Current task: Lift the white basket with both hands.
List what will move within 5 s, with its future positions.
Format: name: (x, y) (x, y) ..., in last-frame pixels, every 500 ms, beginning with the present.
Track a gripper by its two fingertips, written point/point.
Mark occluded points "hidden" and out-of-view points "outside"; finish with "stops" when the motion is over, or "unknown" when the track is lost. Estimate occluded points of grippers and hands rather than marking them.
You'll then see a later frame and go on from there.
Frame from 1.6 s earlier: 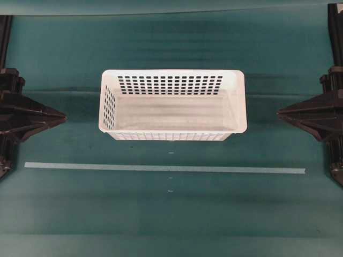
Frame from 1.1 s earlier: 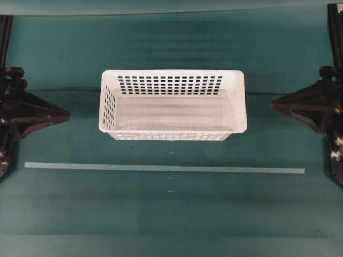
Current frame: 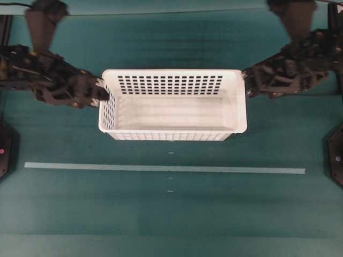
white perforated basket: (173, 104) (173, 104) (173, 104) (173, 104) (173, 104) (173, 104) (173, 104) (174, 104) (173, 103) (173, 110) (173, 127)
robot's left gripper: (113, 94)/(114, 94) (111, 100)/(111, 100) (96, 100)/(114, 104) (85, 105)/(117, 108) (94, 106)/(125, 107) (99, 109)/(129, 111) (115, 110)/(124, 110) (119, 110)/(120, 110) (118, 107)/(120, 107) (117, 110)/(118, 110) (116, 132)/(117, 132)
robot's right gripper: (251, 90)/(251, 90) (247, 91)/(250, 90) (230, 89)/(263, 83) (225, 91)/(260, 92) (220, 102)/(253, 104) (216, 106)/(248, 108) (226, 106)/(234, 107) (227, 106)/(233, 107) (227, 104)/(233, 104) (228, 107)/(234, 107) (227, 130)/(233, 130)

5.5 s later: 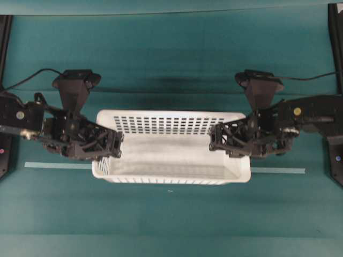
white perforated basket: (171, 147) (173, 156) (171, 156) stops
robot's left gripper: (113, 151)/(114, 152) (113, 163)/(115, 163) (112, 164)/(114, 164) (112, 165)/(114, 165) (100, 164)/(125, 169) (97, 164)/(127, 169) (95, 158)/(124, 163) (85, 144)/(102, 153) (69, 121)/(65, 147) (42, 102)/(25, 144) (32, 98)/(13, 141)
robot's right gripper: (226, 151)/(232, 151) (227, 161)/(233, 161) (225, 161)/(231, 161) (224, 163)/(230, 163) (211, 167)/(241, 165) (216, 165)/(250, 162) (216, 153)/(251, 151) (220, 139)/(246, 132) (244, 137)/(249, 109) (279, 132)/(274, 88) (302, 130)/(293, 85)

